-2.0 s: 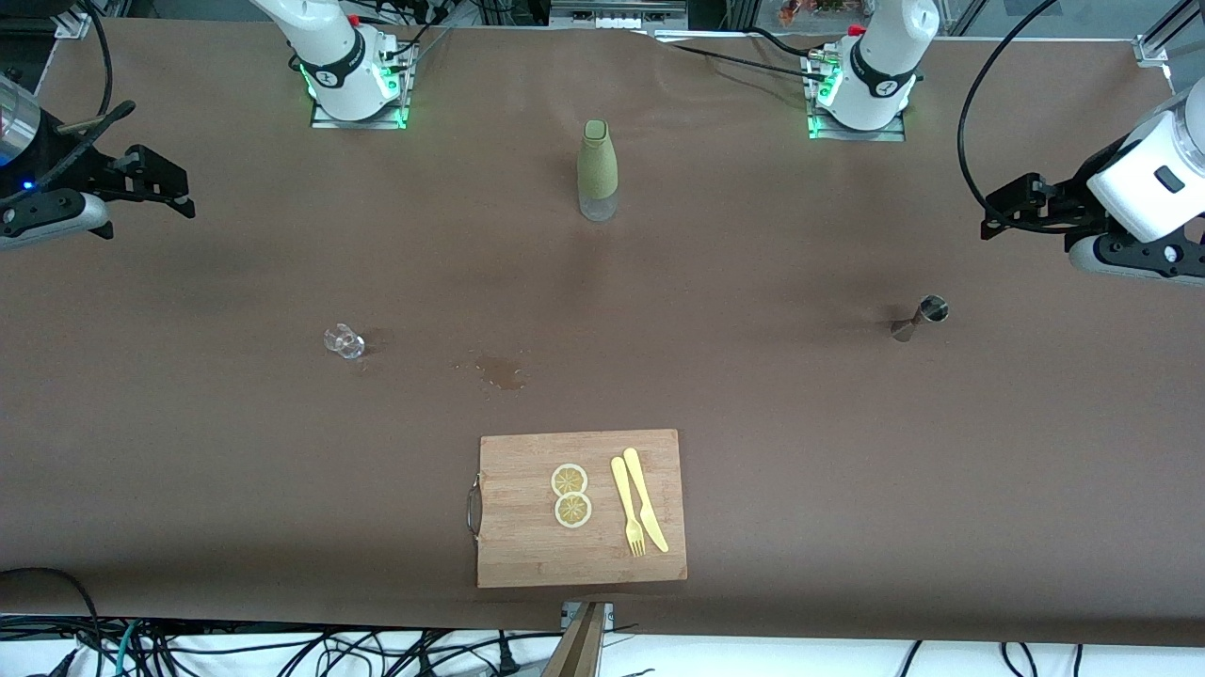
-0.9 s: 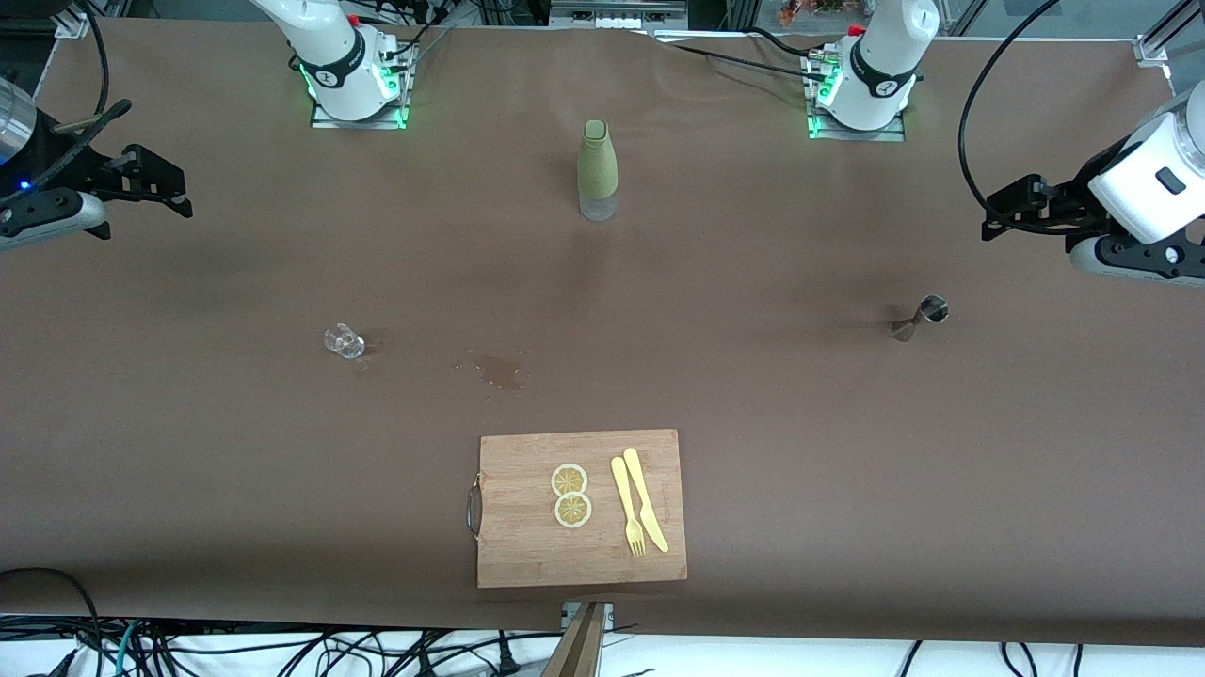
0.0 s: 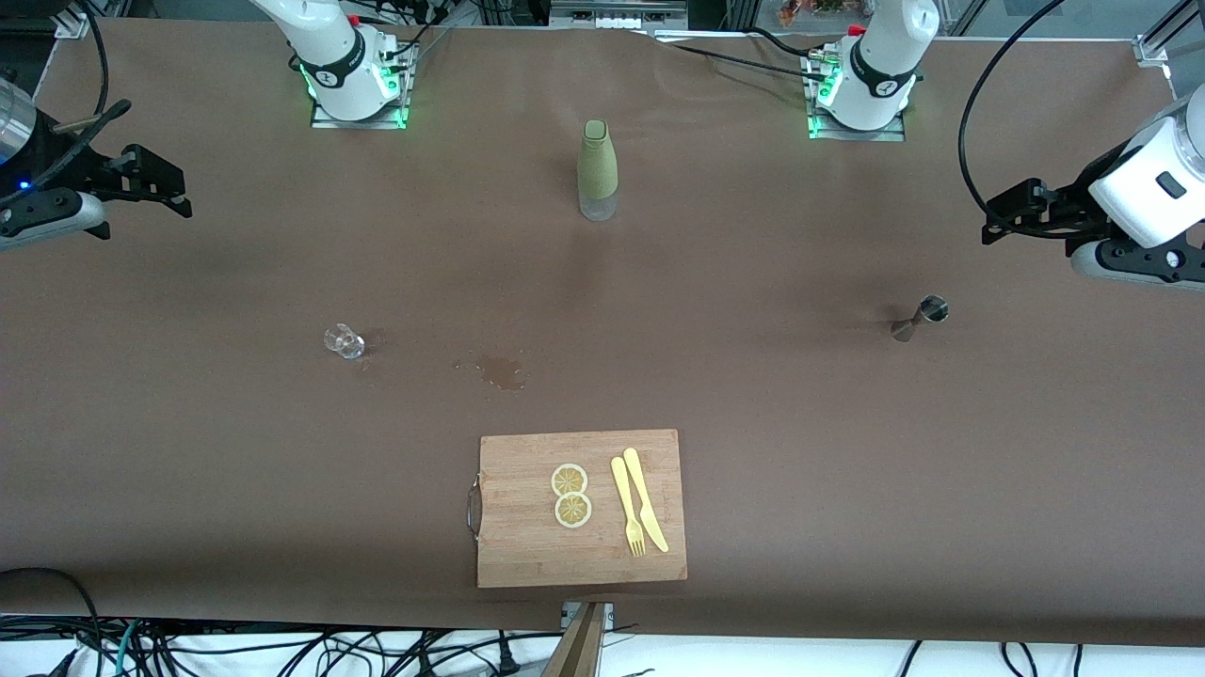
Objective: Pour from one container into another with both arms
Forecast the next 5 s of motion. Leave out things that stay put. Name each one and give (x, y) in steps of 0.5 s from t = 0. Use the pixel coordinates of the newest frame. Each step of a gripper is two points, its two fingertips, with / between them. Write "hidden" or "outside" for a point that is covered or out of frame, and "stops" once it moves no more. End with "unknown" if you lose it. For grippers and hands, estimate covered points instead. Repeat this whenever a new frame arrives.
robot's left gripper: (991, 235)/(1068, 246) (991, 235)/(1069, 246) (991, 235)/(1069, 246) (991, 235)/(1069, 246) (996, 238)/(1073, 248) (1004, 237)/(1081, 252) (1047, 241)/(1120, 265) (1077, 248)/(1128, 292) (1075, 239)/(1086, 298) (1031, 259)/(1030, 315) (991, 261)/(990, 312)
robot's right gripper: (108, 232)/(184, 211) (108, 232)/(183, 211) (108, 232)/(183, 211) (107, 232)/(183, 211) (107, 233)/(183, 213) (80, 235)/(157, 217) (90, 240)/(165, 222) (109, 226)/(179, 205) (94, 216)/(164, 193) (131, 231)/(196, 201) (175, 274)/(209, 221)

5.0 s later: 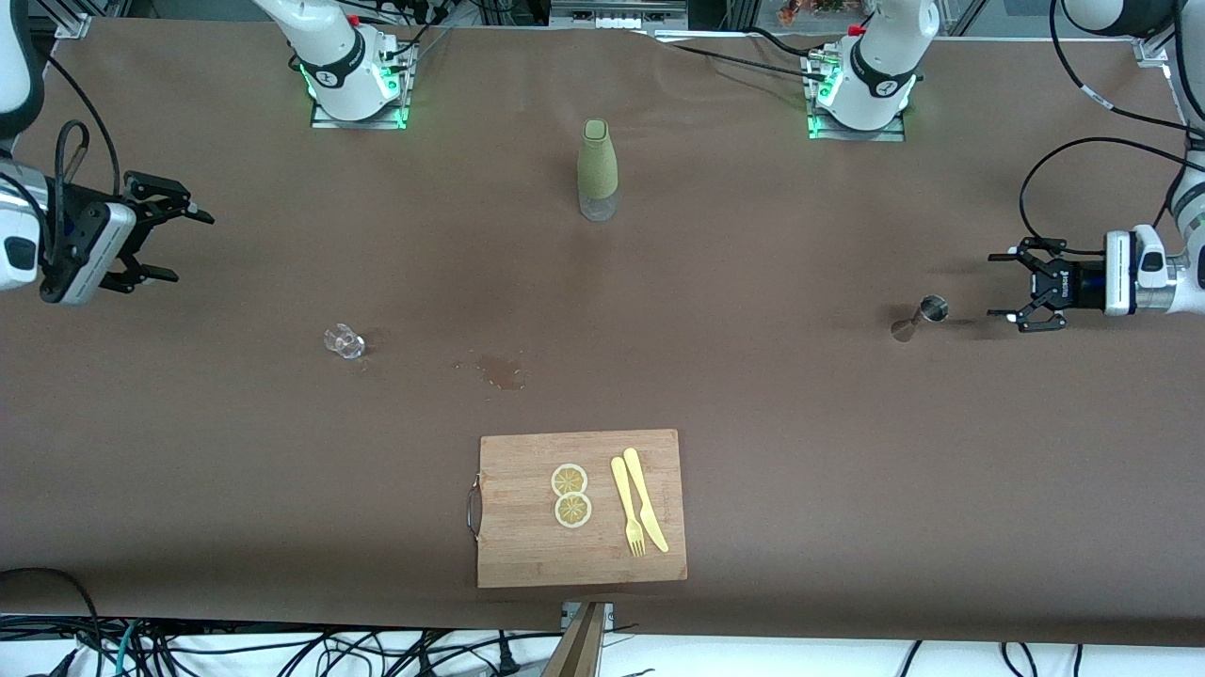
metal jigger: (919, 318) (919, 318) (919, 318) (919, 318) (919, 318) (919, 318) (918, 318) (911, 320) (867, 332) (793, 343) (718, 353)
robot's left gripper: (990, 261)/(990, 312) (948, 274)/(955, 320) (930, 285)/(939, 331) (914, 293)/(922, 339) (907, 294)/(915, 340) (907, 299)/(913, 338) (906, 314)/(909, 326) (906, 317)/(907, 327) (856, 332)/(857, 342) (791, 350)/(791, 361) (709, 352)/(708, 363)
robot's right gripper: (176, 275)/(209, 222) (237, 316)/(244, 260) (307, 342)/(307, 292) (320, 350)/(320, 302) (329, 363)/(331, 316) (344, 368)/(345, 321) (354, 368)/(355, 322) (359, 366)/(359, 322) (363, 361)/(363, 326) (366, 356)/(366, 331) (367, 351)/(367, 336)

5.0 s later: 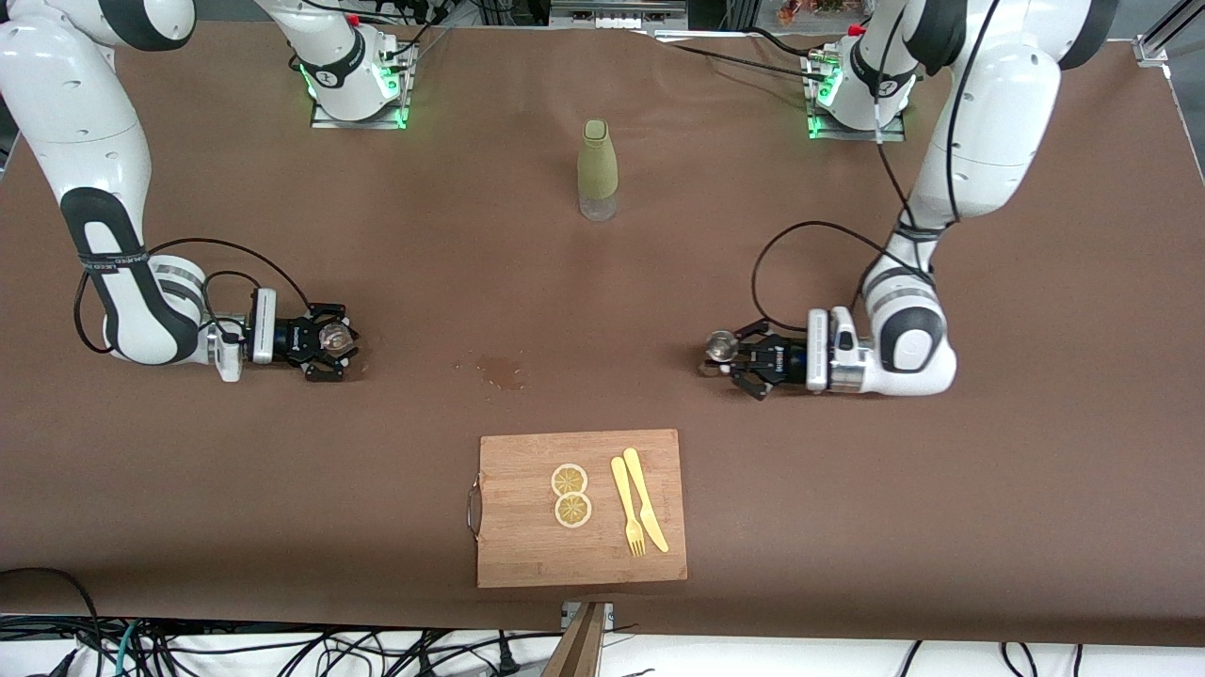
small clear glass cup: (337, 340) (344, 339) (343, 340) (348, 335) (379, 321) (419, 321) (440, 325) (454, 323) (467, 321) stops
metal jigger: (716, 354) (629, 338) (572, 325) (543, 327) (524, 329) (511, 328) (506, 335) stops
robot's left gripper: (705, 352)/(705, 363) (618, 337)/(618, 349) (567, 324)/(567, 335) (539, 326)/(539, 338) (520, 329)/(520, 341) (508, 329)/(508, 340) (504, 336)/(505, 348) stops
robot's right gripper: (367, 351)/(367, 336) (373, 347)/(373, 335) (373, 348)/(373, 336) (381, 345)/(380, 332) (411, 330)/(410, 316) (447, 330)/(447, 316) (464, 334)/(465, 320) (471, 335)/(472, 321) (482, 336)/(484, 321) stops

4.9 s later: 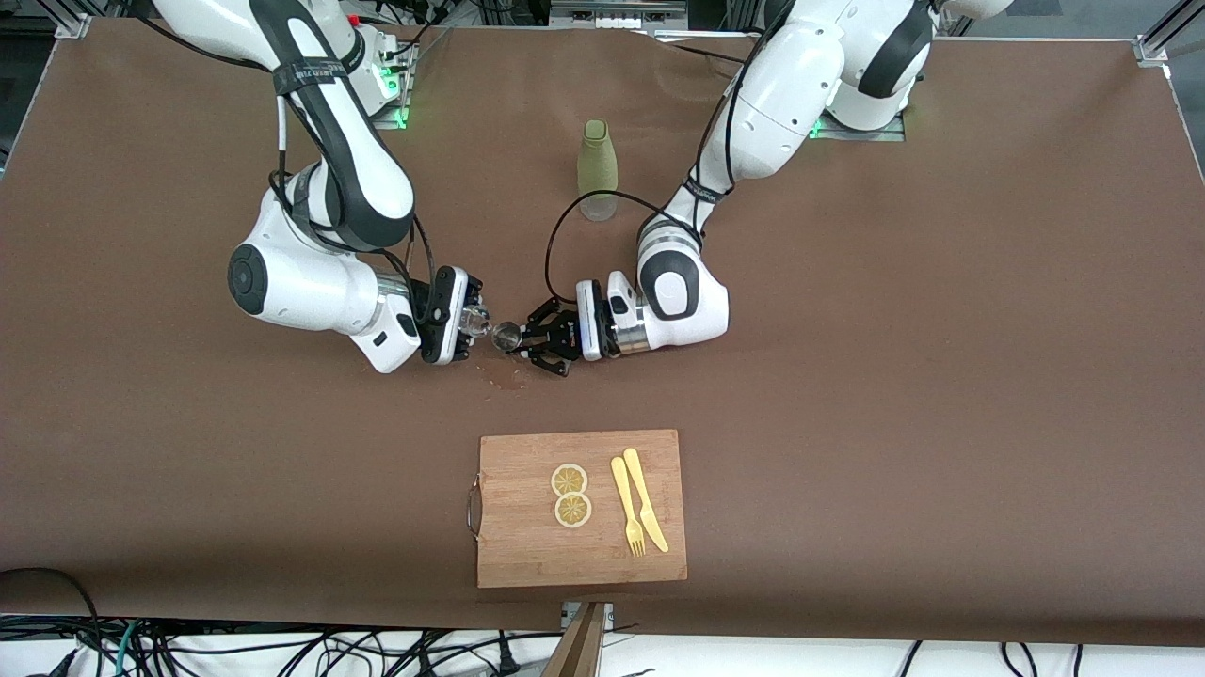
small clear glass cup: (474, 322) (478, 322) (472, 320) (466, 318) (407, 301) (353, 326) (330, 361) (329, 378) (329, 376) (333, 371) (336, 365)
metal jigger: (508, 338) (508, 338) (512, 343) (515, 349) (556, 357) (665, 352) (831, 335) (917, 315) stops
robot's left gripper: (506, 341)/(507, 352) (506, 342)/(508, 353) (506, 342)/(508, 353) (511, 347)/(512, 359) (546, 364)/(548, 376) (654, 351)/(654, 362) (831, 337)/(831, 348) (908, 316)/(908, 326) (920, 309)/(921, 320) (912, 313)/(913, 323) (916, 311)/(917, 341)
robot's right gripper: (485, 330)/(488, 317) (489, 329)/(492, 315) (492, 329)/(495, 315) (490, 337)/(495, 322) (438, 323)/(445, 305) (385, 346)/(393, 328) (365, 381)/(369, 363) (366, 395)/(369, 379) (364, 390)/(366, 376) (387, 379)/(388, 366) (377, 373)/(377, 360)

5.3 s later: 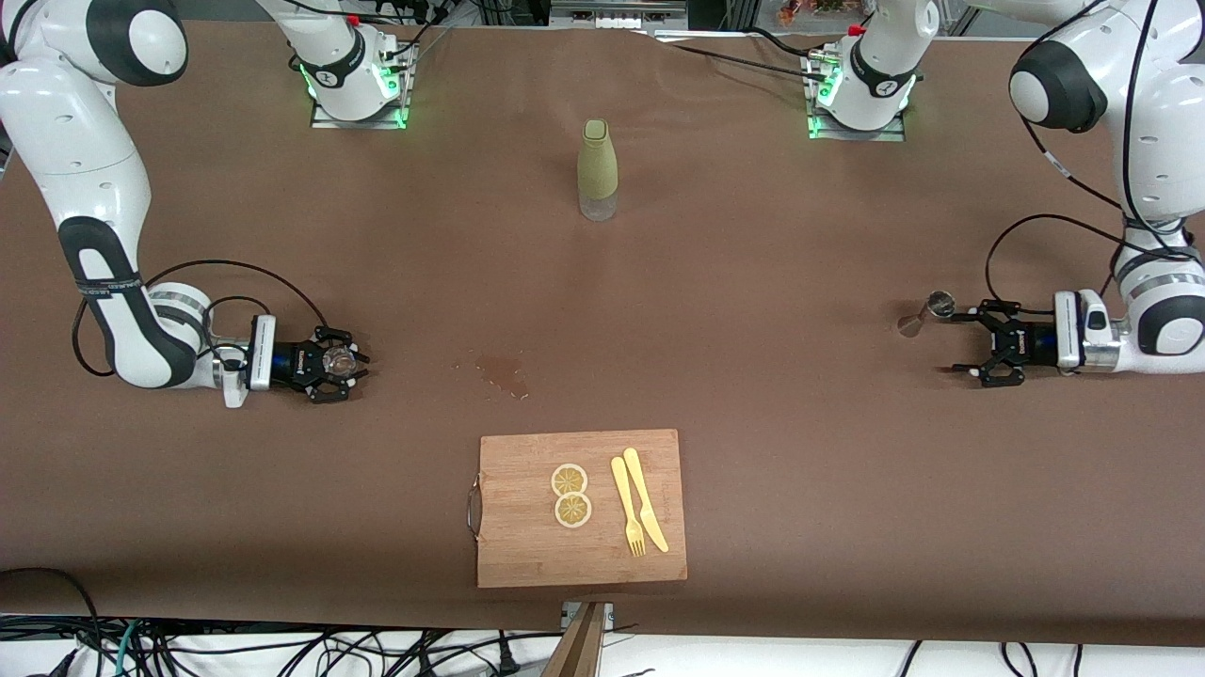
robot's left gripper: (955, 320)/(955, 366) (990, 316)/(983, 365) (1034, 311)/(1040, 357) (1021, 314)/(1046, 351) (1008, 297)/(1051, 338) (1050, 291)/(1117, 329) (1011, 261)/(1092, 273) (980, 250)/(1055, 261) (982, 241)/(1057, 252) stops
robot's right gripper: (373, 372)/(374, 359) (367, 372)/(368, 355) (358, 375)/(359, 339) (345, 376)/(346, 340) (349, 371)/(349, 345) (364, 369)/(362, 343) (371, 369)/(370, 342) (367, 369)/(366, 341) (352, 368)/(349, 331) (341, 368)/(338, 329) (320, 371)/(316, 332)

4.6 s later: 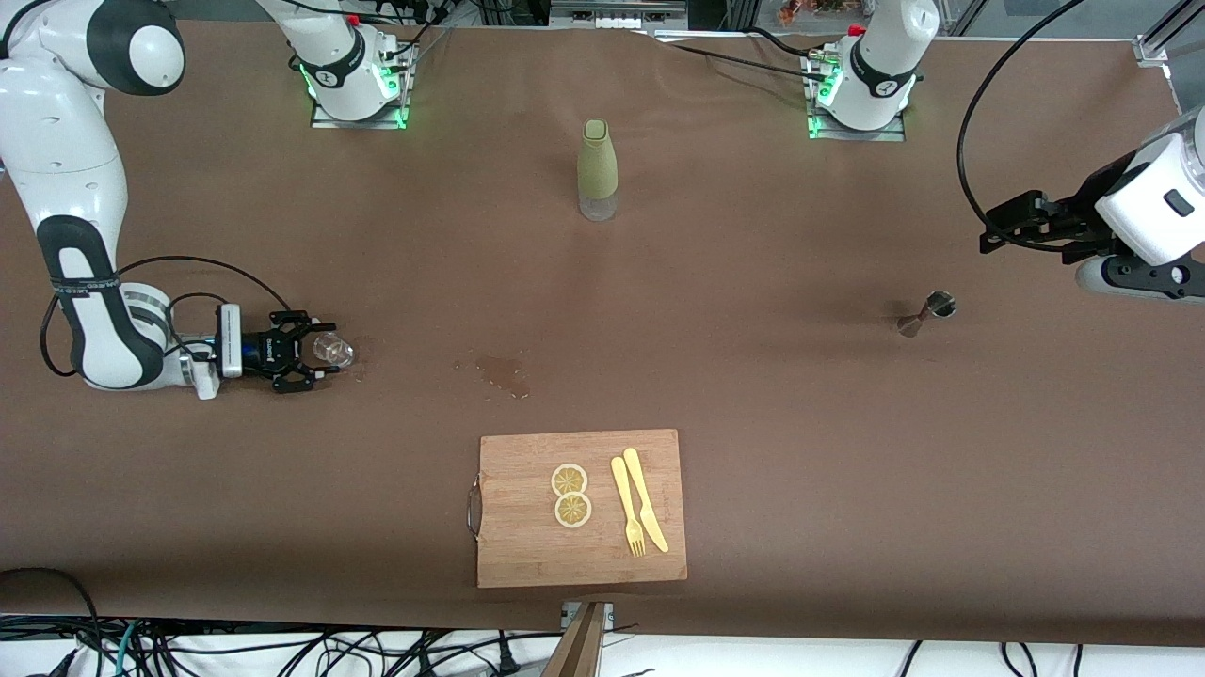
robot's right gripper: (339, 367)/(335, 328) (313, 375)/(308, 336) (309, 376)/(307, 364) (313, 377)/(313, 376) (329, 368)/(329, 368) (335, 367)/(335, 366) (340, 366)/(340, 365) (349, 362)/(349, 362) (351, 365)/(350, 364) (354, 374)/(354, 367) (344, 399)/(342, 362)

